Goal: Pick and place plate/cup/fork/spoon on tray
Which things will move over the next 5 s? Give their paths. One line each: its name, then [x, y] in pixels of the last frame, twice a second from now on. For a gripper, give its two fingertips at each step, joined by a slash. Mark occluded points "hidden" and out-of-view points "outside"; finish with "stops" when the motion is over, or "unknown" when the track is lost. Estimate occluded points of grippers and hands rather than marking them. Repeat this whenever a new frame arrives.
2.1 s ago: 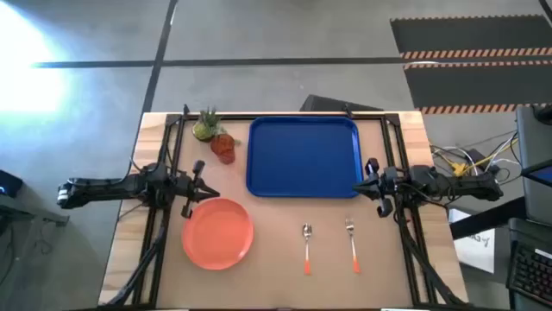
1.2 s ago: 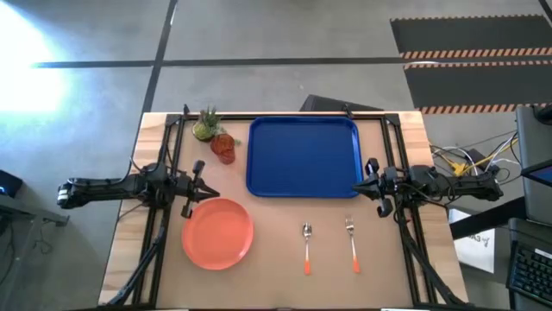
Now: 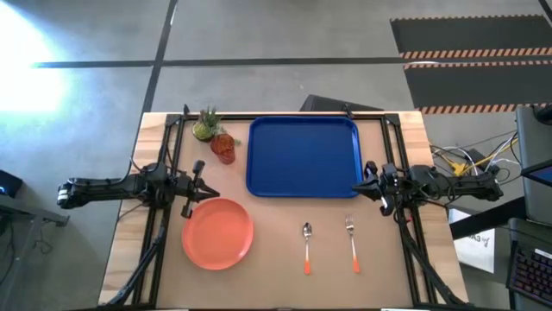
left gripper: [220, 194]/[220, 195] [219, 188]/[219, 189] [212, 182]/[212, 183] [197, 173]/[197, 175] [174, 149]/[172, 156] [205, 125]/[204, 138] [206, 143]/[195, 152] [218, 148]/[206, 154] [230, 144]/[218, 150] [232, 145]/[221, 152] [231, 147]/[222, 152]
right gripper: [351, 187]/[351, 188] [354, 179]/[354, 181] [357, 171]/[357, 173] [364, 166]/[363, 168] [383, 143]/[382, 147] [349, 136]/[349, 144] [318, 152]/[315, 160] [309, 144]/[306, 155] stops

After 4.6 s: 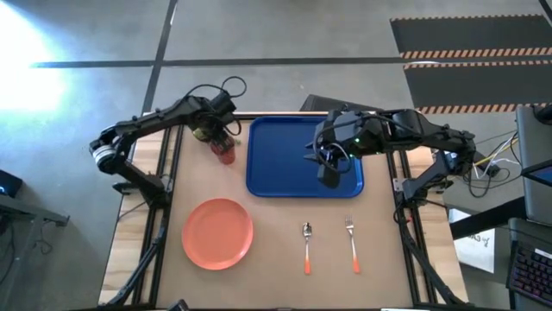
red translucent cup: [223, 149] [224, 149] [224, 150] [227, 142] [239, 131] [255, 125] [259, 129] [262, 128] [265, 127] [265, 130] [266, 133]
left gripper: [232, 145]/[221, 152] [231, 147]/[222, 152] [230, 149]/[223, 152] [232, 141]/[225, 143] [241, 131]/[234, 134] [255, 127]/[248, 130] [259, 131]/[252, 134] [262, 129]/[255, 132] [264, 126]/[257, 130] [260, 121]/[251, 125] [257, 115]/[245, 121]
right gripper: [306, 145]/[304, 157] [306, 145]/[304, 157] [306, 145]/[304, 156] [306, 145]/[304, 156] [306, 145]/[304, 156] [306, 145]/[304, 156] [306, 145]/[304, 156] [306, 145]/[304, 156] [307, 146]/[305, 157] [313, 148]/[310, 159] [319, 151]/[315, 161]

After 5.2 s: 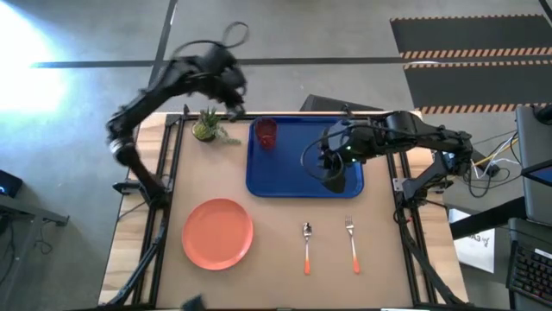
orange-handled fork: [353, 244] [353, 244] [353, 244] [353, 244] [353, 244] [351, 244] [351, 244] hidden hidden [343, 160] [347, 160]
left gripper: [244, 112]/[232, 118] [184, 98]/[182, 102] [158, 122]/[157, 124] [161, 128]/[160, 130] [165, 126]/[165, 128] [166, 126]/[165, 129] [167, 128]/[166, 130] [167, 129]/[166, 131] [166, 130]/[165, 133] [162, 131]/[162, 134] [160, 132]/[160, 135]
right gripper: [321, 156]/[317, 166] [337, 173]/[330, 179] [366, 207]/[356, 211] [360, 226]/[350, 230] [356, 236]/[347, 238] [352, 241]/[347, 242] [352, 241]/[349, 241] [348, 224]/[345, 224] [340, 195]/[338, 195] [343, 158]/[341, 158] [348, 158]/[345, 158]

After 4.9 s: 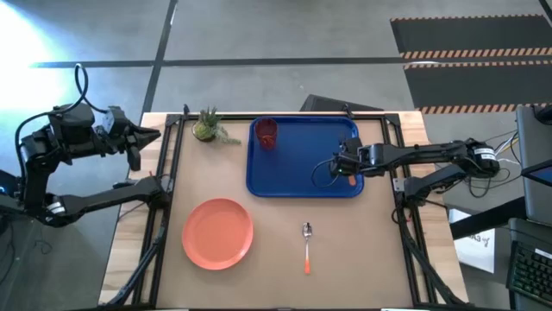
right gripper: [348, 158]/[345, 158] [348, 158]/[345, 158] [347, 161]/[344, 161] [347, 163]/[344, 163] [348, 160]/[345, 160] [349, 160]/[344, 160] [350, 160]/[343, 161] [344, 152]/[336, 153] [339, 155]/[330, 157] [334, 187]/[325, 190] [319, 225]/[311, 227]

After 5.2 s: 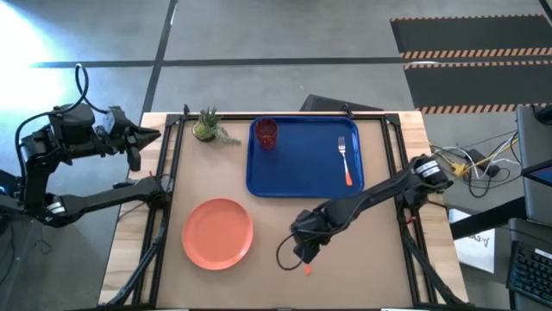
orange-handled spoon: [307, 249] [307, 249] [307, 249] [307, 249] [307, 249] [307, 249] [307, 249] [307, 249] [307, 249] [308, 233] [313, 205]
right gripper: [312, 238]/[304, 240] [310, 244]/[301, 245] [308, 241]/[300, 243] [310, 243]/[301, 244] [311, 244]/[303, 245] [311, 244]/[304, 245] [309, 244]/[305, 244] [309, 243]/[306, 243] [309, 243]/[306, 243] [309, 228]/[307, 228] [313, 200]/[310, 200]

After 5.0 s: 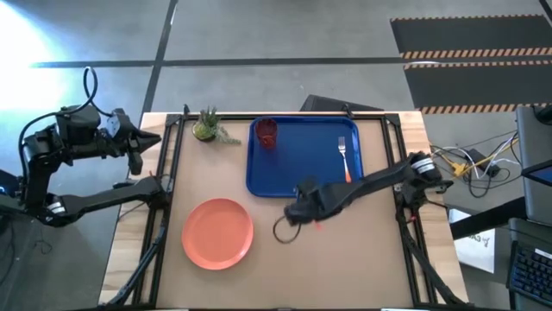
orange-handled spoon: [313, 205] [322, 164] [330, 153] [328, 159] [336, 164] [334, 167] stops
left gripper: [161, 136]/[161, 140] [161, 137]/[161, 141] [160, 137]/[160, 141] [158, 138]/[158, 142] [158, 138]/[158, 142] [158, 138]/[158, 142] [158, 138]/[158, 142] [158, 138]/[158, 142] [158, 138]/[158, 142] [166, 145]/[165, 149] [185, 171]/[183, 174]
right gripper: [313, 200]/[310, 200] [322, 159]/[319, 160] [329, 148]/[327, 149] [328, 154]/[325, 155] [336, 159]/[334, 159] [335, 162]/[333, 162] [334, 163]/[331, 163] [334, 163]/[330, 163] [336, 162]/[328, 164] [301, 141]/[298, 145] [288, 134]/[287, 142]

